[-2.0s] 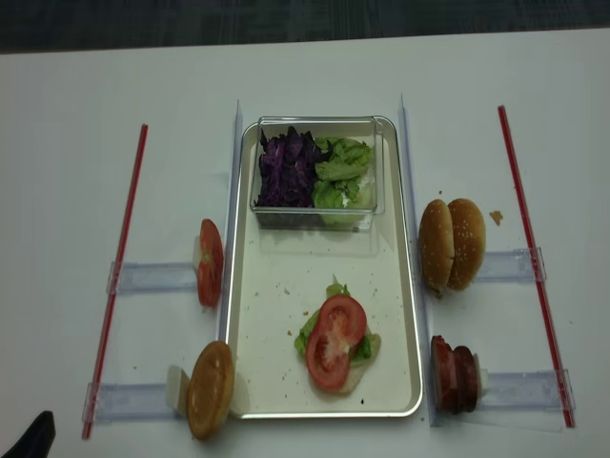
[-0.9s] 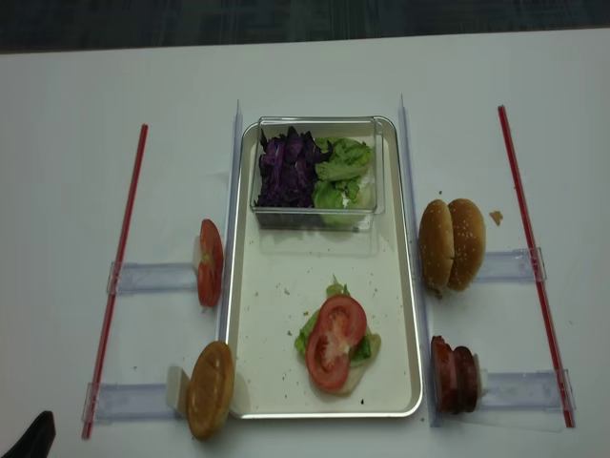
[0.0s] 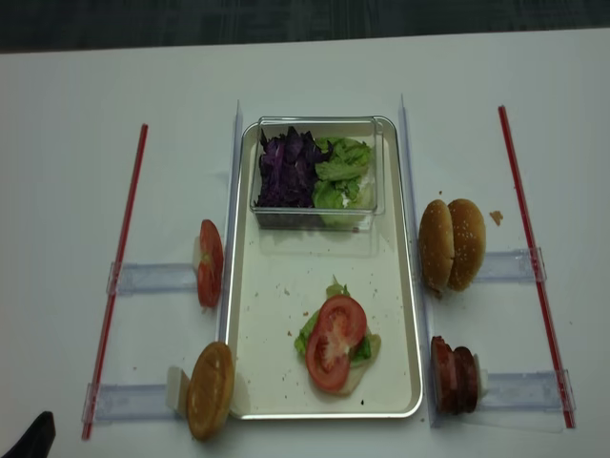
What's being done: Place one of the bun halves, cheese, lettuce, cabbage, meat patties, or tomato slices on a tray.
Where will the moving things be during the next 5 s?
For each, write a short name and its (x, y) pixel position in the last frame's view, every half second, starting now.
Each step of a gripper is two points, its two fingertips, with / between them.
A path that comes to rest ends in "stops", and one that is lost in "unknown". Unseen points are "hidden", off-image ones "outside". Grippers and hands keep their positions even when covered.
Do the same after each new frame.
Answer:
right black gripper: outside outside outside (573, 323)/(608, 324) (556, 337)/(608, 338) (545, 349)/(606, 351) (532, 351)/(596, 354) (520, 354)/(586, 356) (499, 360)/(567, 361) (465, 374)/(534, 369) (432, 388)/(500, 377)

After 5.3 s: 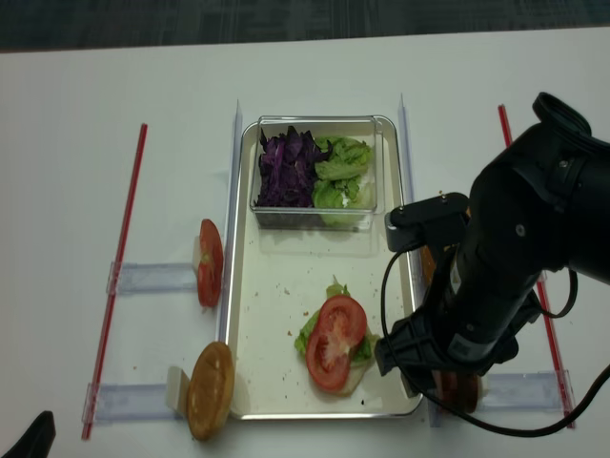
right black gripper: (410, 397)/(478, 382) (404, 389)/(472, 376) (401, 388)/(468, 375) (401, 389)/(466, 375) (402, 391)/(465, 376) (410, 389)/(461, 376) (426, 386)/(453, 378) (433, 385)/(450, 379) (436, 384)/(448, 380) stops

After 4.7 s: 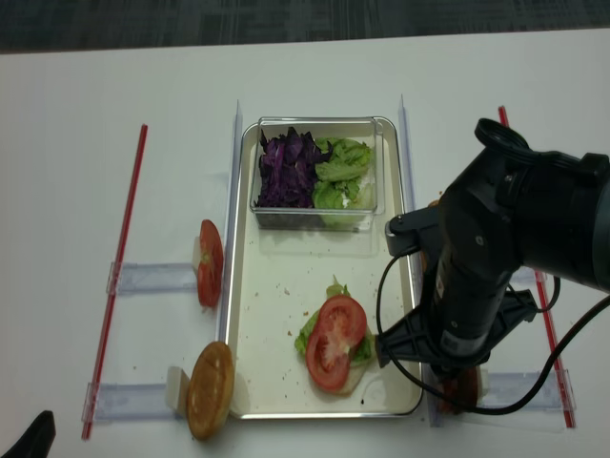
round pink meat slice: (441, 372) (441, 372) (441, 372) (441, 372) (444, 370) (441, 361) (437, 351) (430, 351) (393, 347) (365, 342) (351, 315)
right black gripper: (439, 384)/(448, 381) (440, 385)/(448, 382) (440, 385)/(449, 383) (441, 387)/(450, 384) (441, 380)/(451, 376) (437, 365)/(447, 361) (433, 350)/(444, 346) (428, 352)/(440, 348) (391, 346)/(403, 346) (366, 338)/(381, 340) (348, 311)/(360, 317)

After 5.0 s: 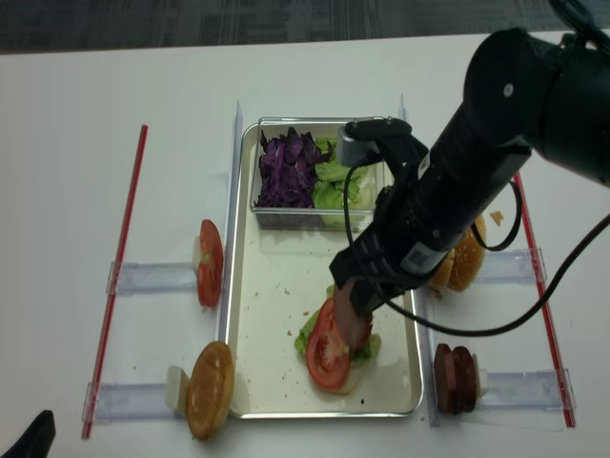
round pink meat slice: (352, 314) (337, 331) (333, 332) (333, 333) (331, 338) (330, 341) (336, 329) (344, 314) (335, 335) stops
right black gripper: (349, 309)/(361, 316) (339, 328)/(349, 334) (335, 326)/(343, 333) (335, 327)/(342, 334) (334, 331)/(342, 338) (334, 334)/(341, 340) (342, 322)/(348, 328) (350, 306)/(356, 313) (341, 327)/(347, 333) stops

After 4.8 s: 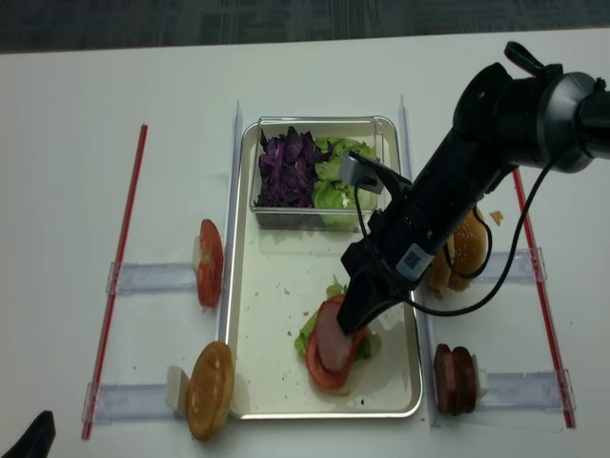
right black gripper: (340, 329)/(346, 335) (342, 332)/(347, 338) (341, 332)/(346, 337) (342, 333)/(347, 339) (347, 332)/(344, 335) (352, 330)/(341, 331) (356, 328)/(339, 331) (359, 328)/(337, 332) (363, 327)/(335, 332) (377, 300)/(347, 310) (390, 273)/(360, 287)

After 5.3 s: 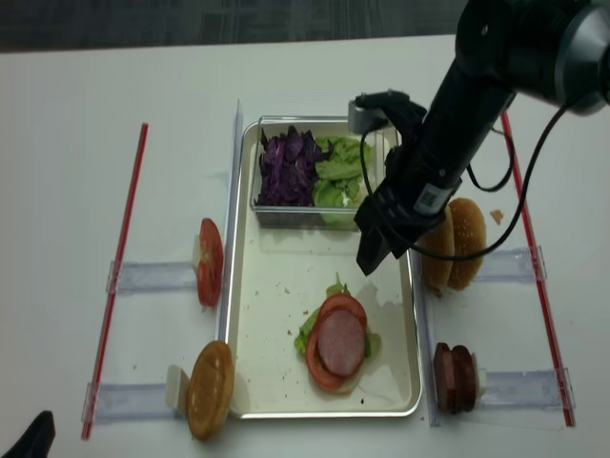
right black gripper: (397, 258)/(367, 275) (425, 199)/(391, 222) (444, 171)/(400, 204) (459, 162)/(405, 206) (469, 157)/(411, 204) (476, 155)/(416, 201) (480, 153)/(420, 199) (525, 141)/(459, 175) (583, 137)/(511, 155) (607, 138)/(532, 148) (608, 138)/(535, 148)

